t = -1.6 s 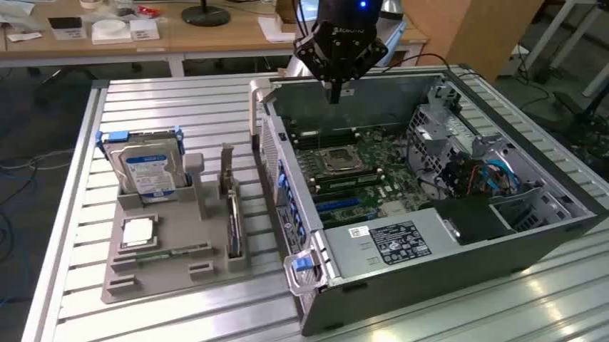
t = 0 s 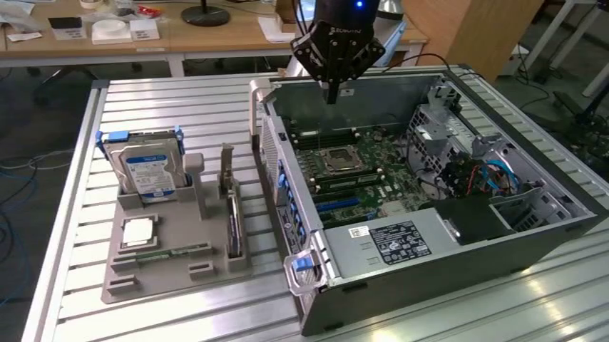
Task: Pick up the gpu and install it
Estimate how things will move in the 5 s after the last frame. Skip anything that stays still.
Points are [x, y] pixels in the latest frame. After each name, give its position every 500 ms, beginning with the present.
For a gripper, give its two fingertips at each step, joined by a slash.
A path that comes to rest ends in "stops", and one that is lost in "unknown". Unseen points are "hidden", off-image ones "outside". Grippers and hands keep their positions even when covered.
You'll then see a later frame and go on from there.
black two-finger gripper: [328, 103]/[334, 103] [323, 104]/[328, 104] [317, 105]/[322, 105] [308, 105]/[313, 105] [299, 106]/[304, 106] [288, 107]/[293, 107] [276, 108]/[280, 108] [263, 108]/[268, 108] [249, 110]/[255, 110] [239, 110]/[245, 110] [233, 110]/[239, 110]

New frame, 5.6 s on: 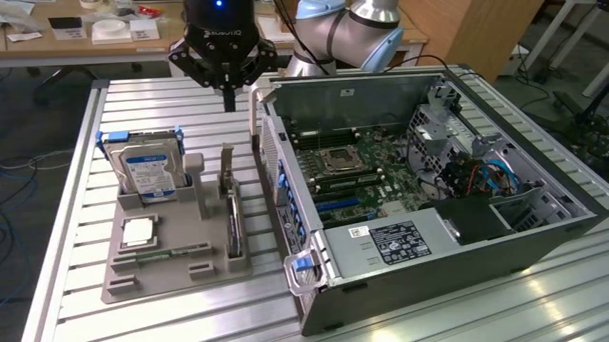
black two-finger gripper: [226, 111]/[233, 111] [226, 113]/[233, 113] [226, 116]/[233, 116] [226, 121]/[232, 121] [226, 126]/[232, 126] [226, 132]/[232, 132] [226, 138]/[232, 138] [225, 142]/[232, 142] [224, 145]/[231, 145] stops

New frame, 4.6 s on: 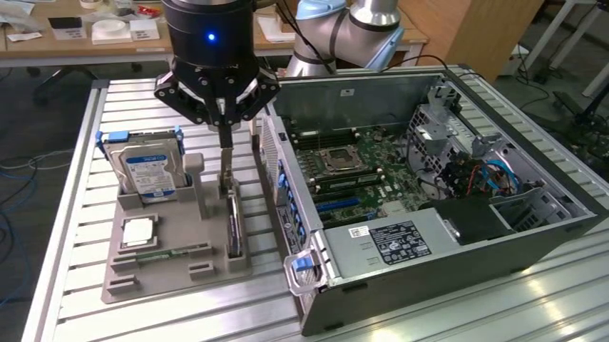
black two-finger gripper: [224, 147]/[230, 147] [223, 147]/[230, 147] [223, 147]/[230, 147] [223, 147]/[229, 147] [217, 148]/[234, 146] [213, 148]/[238, 146] [211, 149]/[241, 147] [211, 152]/[241, 150] [211, 157]/[241, 154] [212, 162]/[240, 159] [212, 166]/[240, 163]

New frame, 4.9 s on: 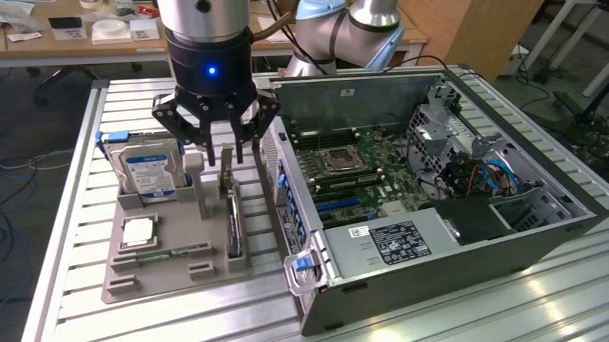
black two-finger gripper: [212, 165]/[240, 162] [212, 169]/[240, 166] [212, 171]/[240, 168] [213, 171]/[240, 169] [213, 173]/[241, 170] [214, 176]/[241, 173] [216, 179]/[243, 176] [217, 180]/[243, 177] [217, 182]/[244, 179] [217, 185]/[244, 182] [218, 190]/[244, 187]

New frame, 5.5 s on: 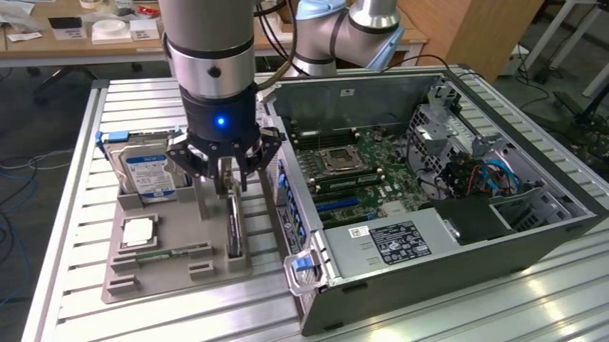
black two-finger gripper: [219, 194]/[245, 191] [220, 198]/[245, 195] [220, 200]/[245, 197] [220, 201]/[245, 198] [220, 204]/[245, 201] [220, 206]/[245, 203] [220, 207]/[245, 205] [221, 209]/[245, 206] [221, 211]/[245, 208] stops

